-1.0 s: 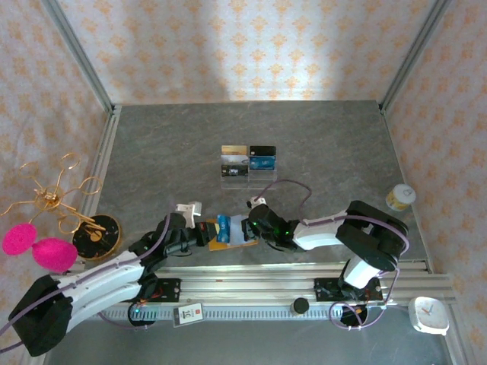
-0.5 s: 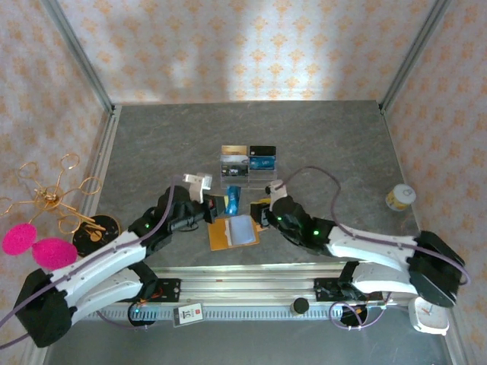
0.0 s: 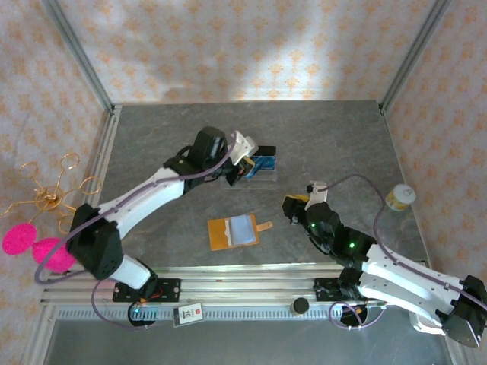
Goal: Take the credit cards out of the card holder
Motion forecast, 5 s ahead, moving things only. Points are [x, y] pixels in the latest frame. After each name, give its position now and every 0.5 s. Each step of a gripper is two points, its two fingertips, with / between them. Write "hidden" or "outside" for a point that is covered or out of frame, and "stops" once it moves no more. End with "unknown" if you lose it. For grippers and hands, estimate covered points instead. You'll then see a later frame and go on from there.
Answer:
blue credit card: [255, 167] [263, 160] stops
robot's left gripper: [253, 165]/[253, 165] [262, 154]/[262, 154] [261, 156]/[261, 156] [263, 157]/[263, 157] [265, 155]/[265, 155] [263, 159]/[263, 159] [267, 131]/[271, 142] [187, 134]/[217, 141] [128, 180]/[155, 169] [130, 179]/[156, 169] [130, 175]/[156, 166]
robot's right gripper: [287, 196]/[295, 196] [294, 203]/[302, 203] [304, 194]/[312, 196] [302, 194]/[309, 195] [301, 192]/[309, 194] [301, 192]/[309, 194] [293, 191]/[311, 194] [293, 183]/[319, 191] [300, 176]/[325, 188] [319, 161]/[345, 172] [334, 165]/[360, 174]

